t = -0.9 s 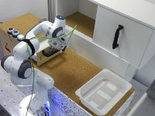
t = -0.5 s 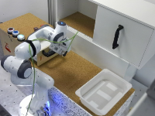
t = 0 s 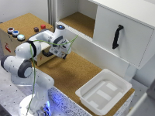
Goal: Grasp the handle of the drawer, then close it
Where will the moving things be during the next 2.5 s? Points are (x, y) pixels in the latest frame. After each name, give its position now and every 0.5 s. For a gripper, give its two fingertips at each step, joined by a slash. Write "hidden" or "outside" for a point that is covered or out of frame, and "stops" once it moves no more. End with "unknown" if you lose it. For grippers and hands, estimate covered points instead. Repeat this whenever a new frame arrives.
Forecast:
wooden drawer with black handle: (44, 51) (44, 51) (42, 49) (40, 48) (38, 46) (34, 43)
gripper: (65, 54)/(57, 50) (62, 53)/(59, 50) (59, 50)/(59, 50) (56, 48)/(56, 48) (51, 45)/(51, 45) (46, 42)/(46, 42)

